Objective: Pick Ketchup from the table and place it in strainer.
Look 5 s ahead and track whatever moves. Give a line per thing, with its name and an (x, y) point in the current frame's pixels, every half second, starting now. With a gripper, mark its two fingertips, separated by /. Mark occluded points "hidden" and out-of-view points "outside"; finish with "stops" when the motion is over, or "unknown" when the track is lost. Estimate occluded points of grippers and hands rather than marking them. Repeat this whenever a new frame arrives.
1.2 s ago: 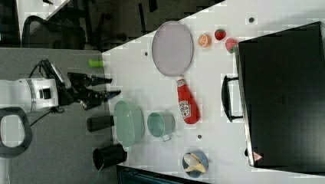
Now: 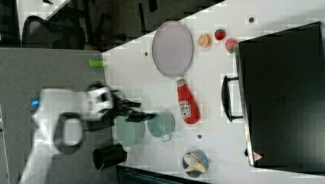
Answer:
red ketchup bottle: (187, 103) (187, 103) (188, 103) (188, 103) (183, 103) (151, 103) (119, 103) (99, 105) (109, 112) (119, 120) (124, 122)
robot gripper: (141, 105)/(155, 116) (163, 103)/(171, 109) (179, 103)/(184, 105) (186, 105)/(192, 108) (187, 107)/(193, 110) (156, 107)/(162, 110) (125, 108)/(131, 110) (106, 110)/(112, 111) (115, 117)/(120, 118) (124, 124)/(128, 126) (120, 122)/(124, 124)

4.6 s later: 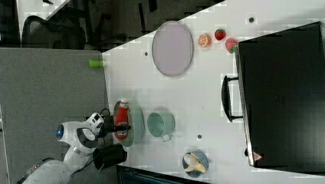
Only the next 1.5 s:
red ketchup bottle: (122, 122) (125, 122) (127, 122) (128, 124)
robot gripper: (126, 126)/(131, 128) (117, 120)/(122, 123) (105, 109)/(114, 116) (94, 95)/(107, 108)

